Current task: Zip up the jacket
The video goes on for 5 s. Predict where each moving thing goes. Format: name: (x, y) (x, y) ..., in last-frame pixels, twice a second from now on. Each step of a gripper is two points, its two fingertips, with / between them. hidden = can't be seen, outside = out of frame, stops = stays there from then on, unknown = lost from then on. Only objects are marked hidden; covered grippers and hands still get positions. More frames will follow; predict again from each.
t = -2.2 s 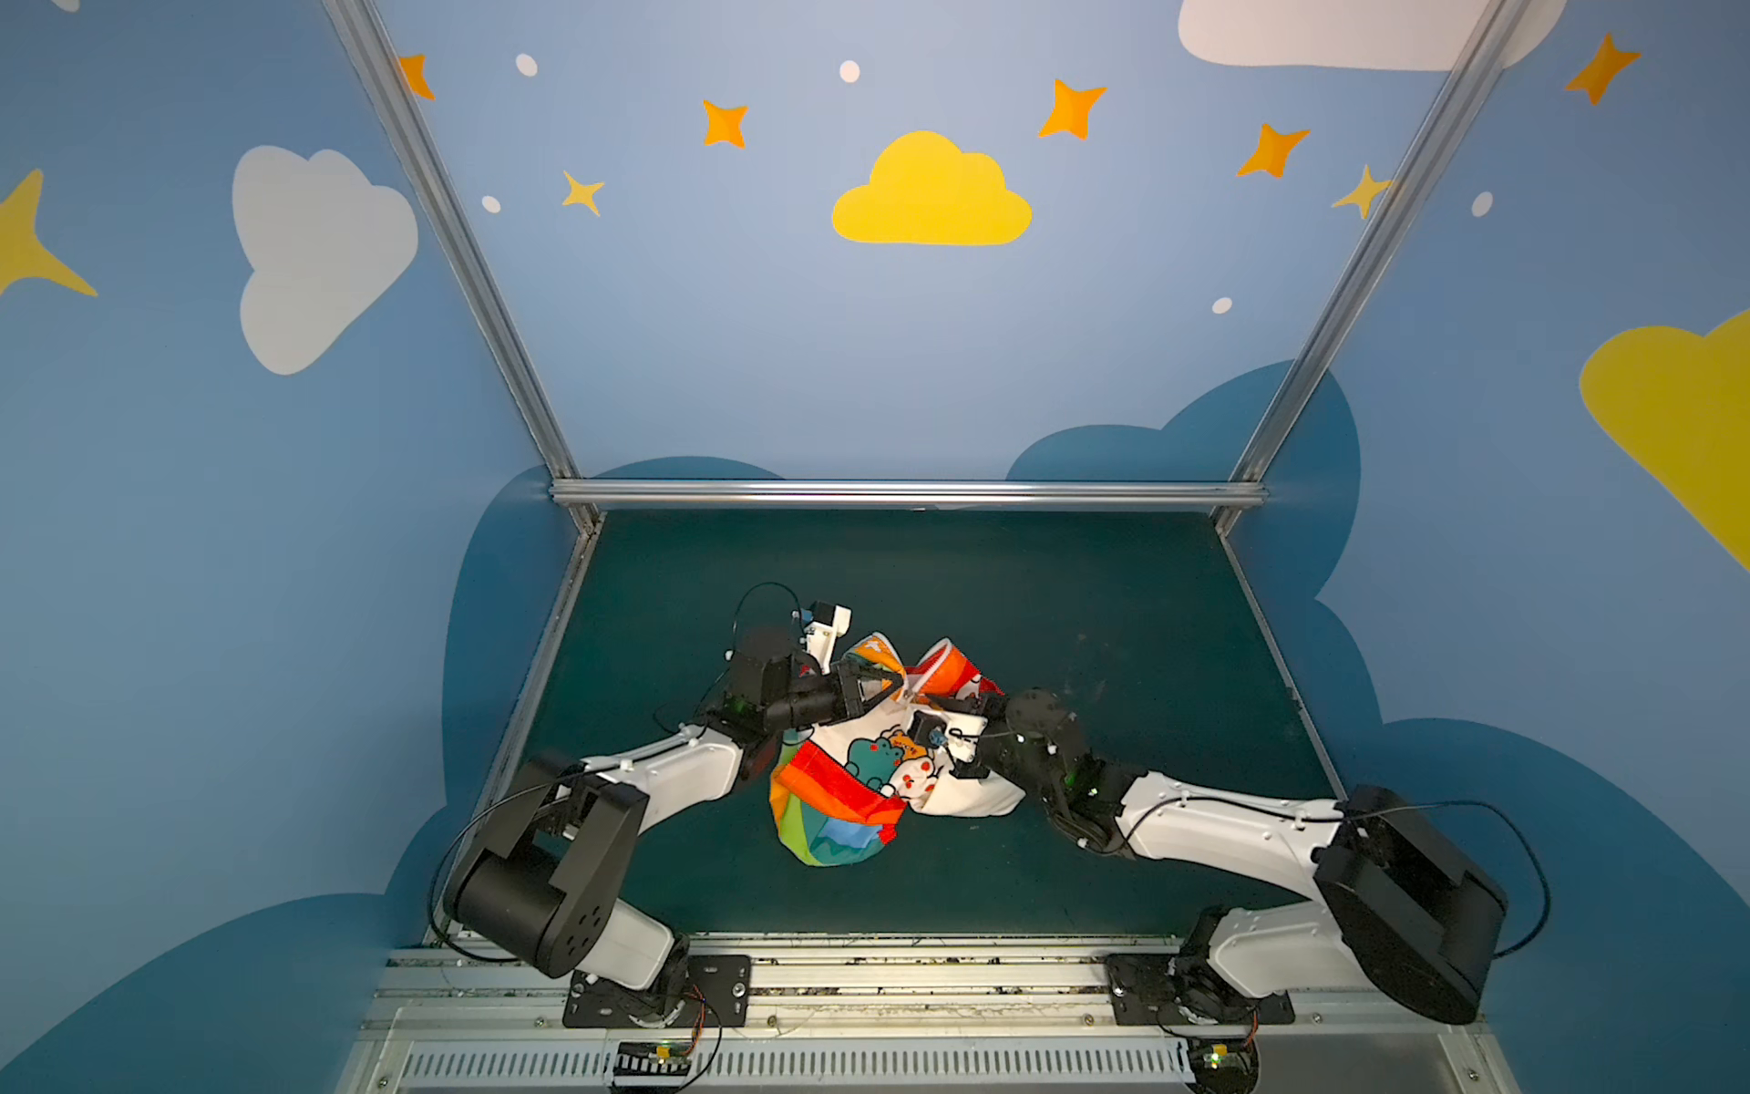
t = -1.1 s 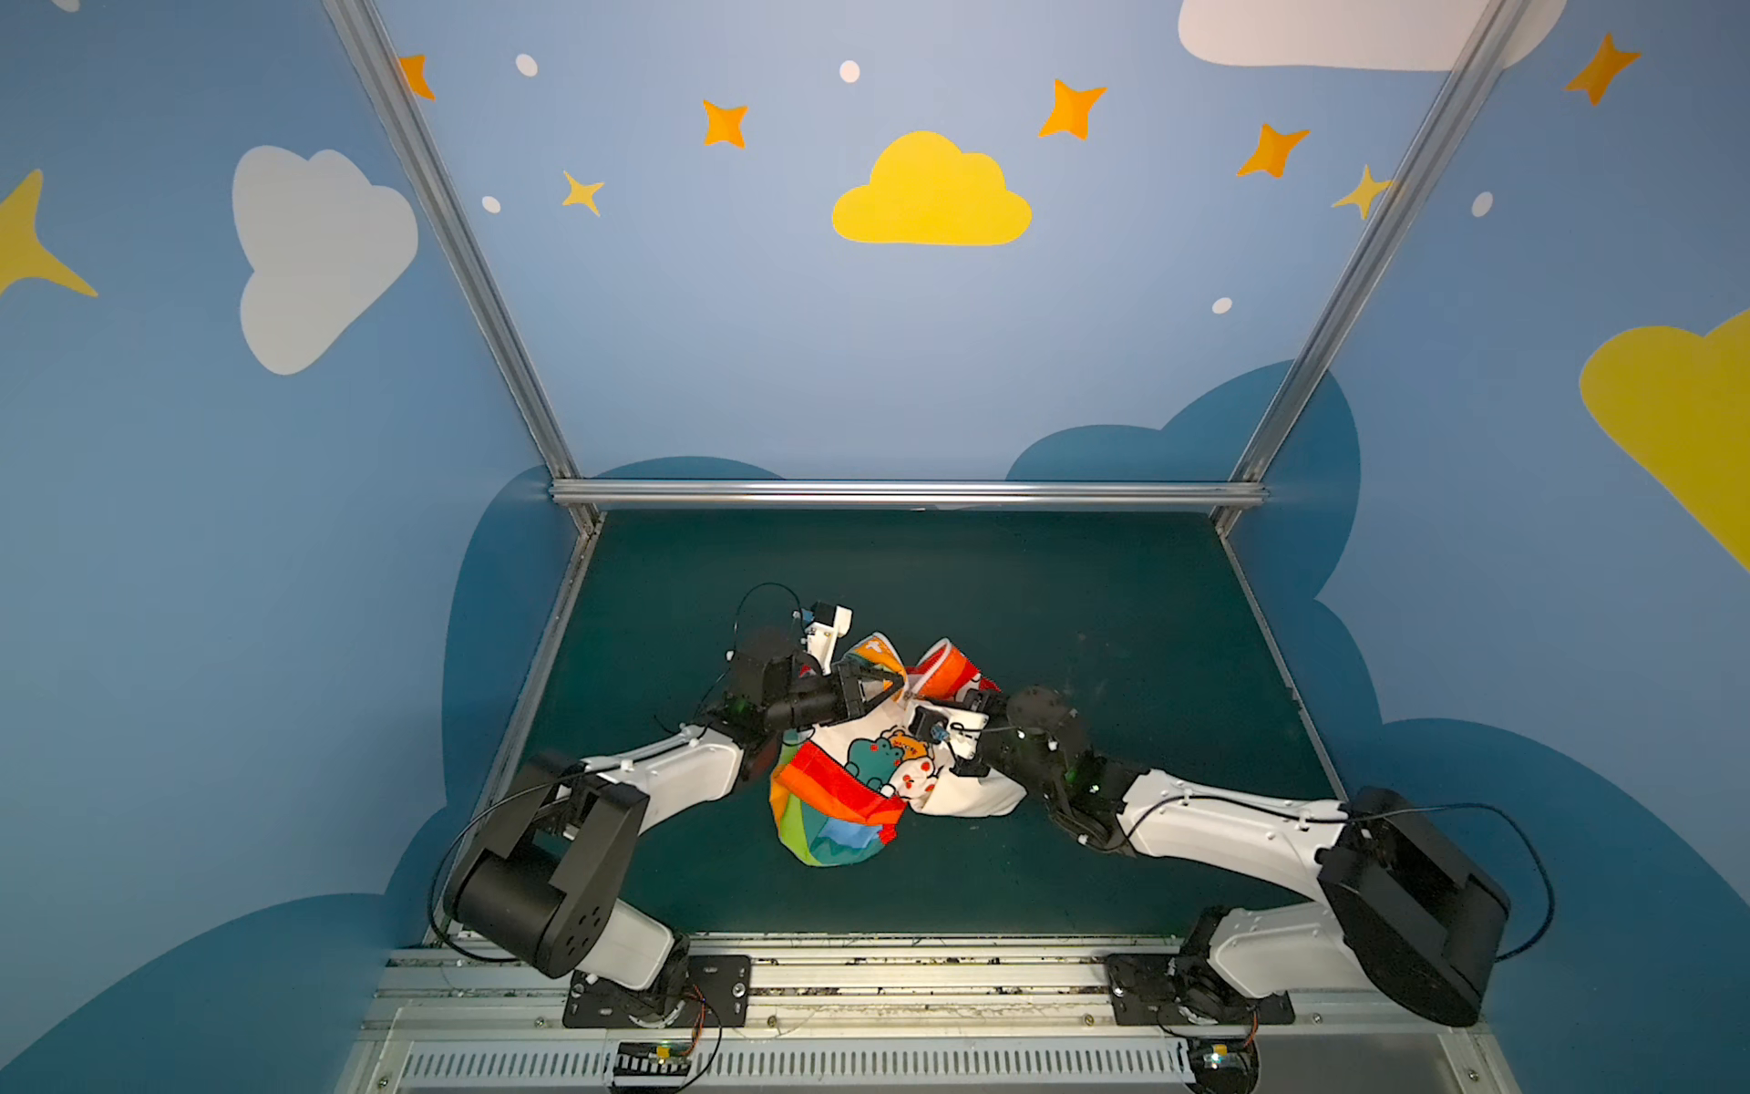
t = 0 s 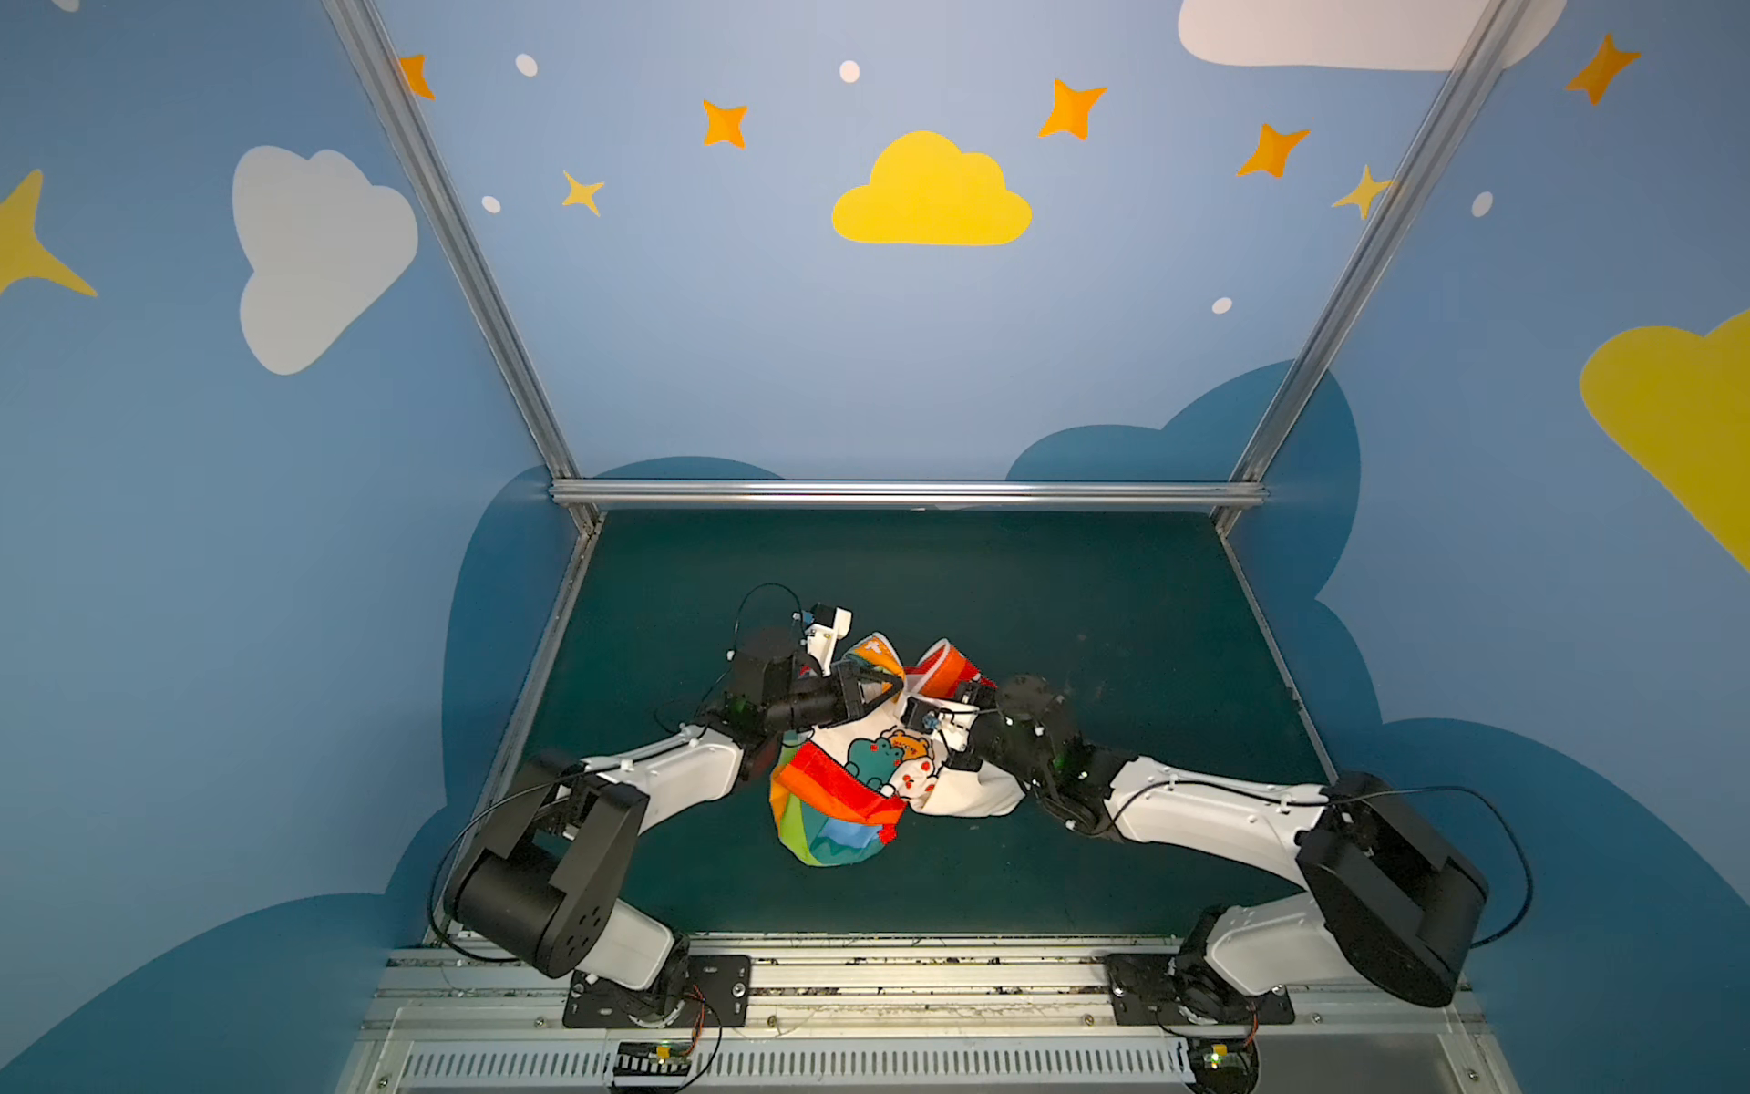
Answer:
colorful rainbow jacket: (886, 752) (886, 752) (888, 754) (890, 756) (891, 755) (965, 566) (965, 648) (960, 684) stops
left gripper: (902, 678)/(902, 686) (902, 678)/(902, 686) (901, 682)/(901, 690) (897, 686)/(897, 695) (886, 695)/(886, 703) (883, 509)/(883, 517) (834, 686)/(831, 695) (818, 752)/(812, 763) (771, 692)/(768, 728) (752, 684)/(752, 714) (749, 681)/(749, 710)
right gripper: (913, 695)/(911, 703) (913, 695)/(911, 703) (913, 693)/(911, 701) (926, 695)/(923, 703) (954, 681)/(951, 689) (1034, 509)/(1034, 517) (1042, 667)/(1042, 676) (1025, 736)/(1028, 747) (1099, 703)/(1097, 736) (1135, 700)/(1129, 728) (1122, 689)/(1118, 717)

